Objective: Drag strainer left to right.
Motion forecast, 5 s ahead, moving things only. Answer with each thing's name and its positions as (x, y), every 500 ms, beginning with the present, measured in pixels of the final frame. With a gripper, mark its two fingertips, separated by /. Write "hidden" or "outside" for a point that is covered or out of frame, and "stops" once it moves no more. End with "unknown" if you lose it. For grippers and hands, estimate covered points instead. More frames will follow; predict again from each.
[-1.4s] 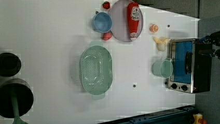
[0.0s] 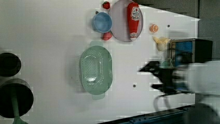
green oval strainer: (96, 70) (96, 70) (96, 70) (96, 70) (97, 69) (100, 69) (114, 67) (131, 66) (138, 66) (143, 66) (146, 66)
robot gripper: (138, 71)/(151, 86) (101, 72)/(111, 89) (95, 67)/(100, 84) (97, 62)/(99, 78) (100, 60)/(102, 76) (107, 60)/(108, 76) (118, 58)/(119, 73) (132, 58)/(133, 72) (139, 58)/(140, 72) (144, 59)/(147, 72) (153, 61)/(158, 74)

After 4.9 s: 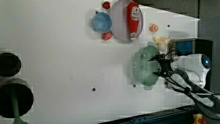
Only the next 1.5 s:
robot gripper: (149, 61)/(153, 73) (168, 63)/(174, 76) (188, 65)/(194, 80) (205, 67)/(213, 83)

